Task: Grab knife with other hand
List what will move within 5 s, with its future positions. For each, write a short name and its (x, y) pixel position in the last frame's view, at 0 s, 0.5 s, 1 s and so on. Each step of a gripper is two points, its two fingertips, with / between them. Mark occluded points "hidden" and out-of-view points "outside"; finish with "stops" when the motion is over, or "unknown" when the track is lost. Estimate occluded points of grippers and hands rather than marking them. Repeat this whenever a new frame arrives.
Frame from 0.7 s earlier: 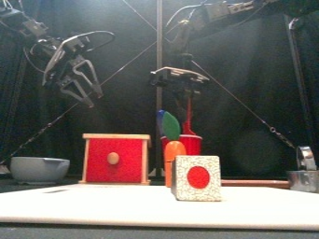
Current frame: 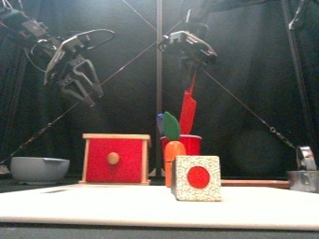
red plastic knife: (188, 106) (191, 98) (193, 91) (193, 81) (196, 77) (199, 75) (201, 78) (200, 77) (200, 72) (200, 72) (200, 76)
left gripper: (102, 96)/(93, 106) (104, 89)/(96, 100) (106, 82)/(99, 94) (107, 79)/(101, 92) (107, 76)/(102, 90) (108, 75)/(103, 89) (108, 75)/(103, 89) (109, 65)/(107, 82) (124, 58)/(125, 84) (145, 66)/(144, 94) (162, 76)/(159, 99)
right gripper: (187, 88)/(191, 88) (195, 79)/(198, 80) (202, 70)/(205, 72) (208, 61)/(211, 64) (212, 59)/(215, 62) (216, 59)/(219, 62) (218, 61)/(220, 64) (219, 60)/(222, 63) (225, 54)/(228, 58) (228, 53)/(231, 58) (227, 56)/(230, 61)

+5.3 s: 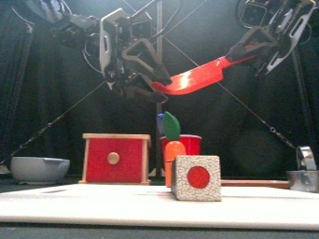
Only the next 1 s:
red plastic knife: (199, 78) (199, 80) (198, 91)
left gripper: (170, 82)/(167, 100) (171, 91)/(167, 98) (167, 100)/(165, 101)
right gripper: (226, 57)/(229, 62) (226, 59)/(229, 63) (226, 74)/(229, 78)

